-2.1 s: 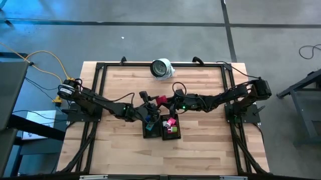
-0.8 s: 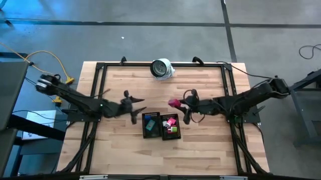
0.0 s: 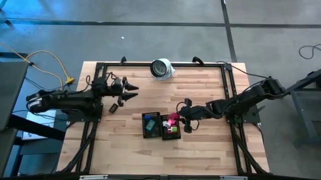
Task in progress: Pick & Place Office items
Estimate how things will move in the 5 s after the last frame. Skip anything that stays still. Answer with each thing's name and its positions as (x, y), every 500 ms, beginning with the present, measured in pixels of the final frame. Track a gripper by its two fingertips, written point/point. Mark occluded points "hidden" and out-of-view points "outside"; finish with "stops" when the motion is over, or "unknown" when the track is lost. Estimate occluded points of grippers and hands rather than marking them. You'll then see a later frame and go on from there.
dark pink box: (174, 116) (175, 118) (173, 122) (171, 132) stops
robot's left gripper: (139, 89)/(138, 95) (129, 90)/(129, 96) (131, 97)/(131, 103) (132, 98)/(132, 103) (132, 98)/(132, 103) (132, 98)/(132, 104) (132, 98)/(132, 104) (132, 99)/(132, 105) (132, 99)/(132, 105) (131, 100)/(132, 105) (126, 101)/(128, 105)
robot's right gripper: (174, 119)/(174, 115) (175, 119)/(175, 116) (173, 124)/(173, 120) (171, 136)/(170, 132) (171, 136)/(170, 132) (172, 136)/(171, 132) (172, 138)/(171, 133) (172, 138)/(171, 131) (170, 133)/(169, 126) (172, 123)/(171, 116) (179, 119)/(180, 112)

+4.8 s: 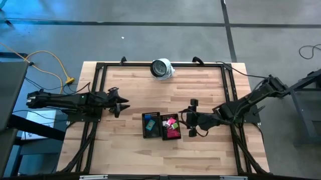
robot's left gripper: (129, 101)/(130, 106) (121, 101)/(124, 105) (113, 104)/(117, 106) (109, 106)/(113, 108) (111, 106)/(116, 109) (115, 109)/(119, 112) (114, 108)/(118, 110) (115, 109)/(119, 112) (123, 108)/(126, 111) stops

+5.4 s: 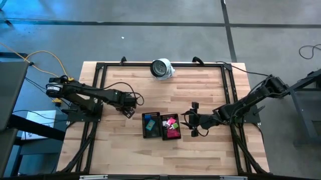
robot's left gripper: (121, 106)/(126, 111) (122, 105)/(128, 109) (121, 105)/(126, 109) (119, 108)/(125, 112) (122, 108)/(125, 111) (129, 100)/(131, 103) (137, 100)/(139, 104) (139, 100)/(141, 104) (142, 101)/(143, 105) (145, 102)/(146, 107) (145, 102)/(146, 106)
robot's right gripper: (181, 122)/(181, 115) (180, 122)/(180, 115) (180, 122)/(180, 115) (180, 122)/(180, 115) (180, 122)/(180, 115) (178, 121)/(178, 115) (164, 111)/(164, 105) (148, 109)/(149, 104) (146, 104)/(148, 100) (144, 106)/(146, 102) (145, 107)/(146, 103)

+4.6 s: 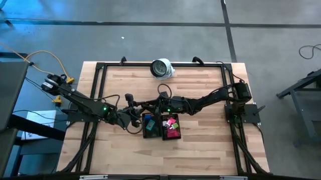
small black box: (140, 105) (140, 105) (141, 105) (143, 107) (146, 109) (147, 111) (149, 117) (153, 121) (154, 122) (154, 125) (154, 128)
robot's left gripper: (145, 102)/(146, 107) (145, 102)/(146, 106) (145, 102)/(146, 106) (142, 104)/(143, 108) (134, 107)/(135, 114) (132, 103)/(134, 113) (135, 107)/(136, 116) (137, 103)/(139, 111) (128, 101)/(128, 110) (129, 102)/(129, 110) (133, 103)/(133, 110)
robot's right gripper: (144, 106)/(146, 102) (145, 106)/(146, 104) (145, 106)/(146, 105) (145, 107)/(145, 106) (149, 105)/(150, 104) (150, 110)/(150, 108) (152, 117)/(152, 115) (155, 122)/(155, 120) (158, 120)/(158, 118) (156, 123)/(156, 122) (155, 124)/(155, 123)

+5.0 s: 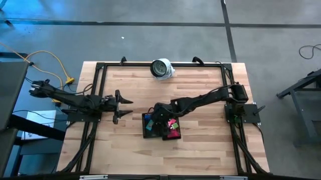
robot's left gripper: (133, 103)/(133, 110) (136, 103)/(135, 111) (136, 101)/(136, 108) (136, 100)/(136, 108) (136, 99)/(136, 107) (130, 96)/(130, 104) (125, 96)/(125, 104) (126, 99)/(127, 106) stops
robot's right gripper: (155, 124)/(155, 123) (156, 127)/(155, 126) (156, 128)/(156, 126) (156, 130)/(155, 126) (154, 126)/(152, 119) (164, 114)/(163, 105) (182, 108)/(182, 99) (195, 112)/(193, 103) (199, 112)/(197, 104) (204, 115)/(202, 108) (204, 109)/(203, 105)

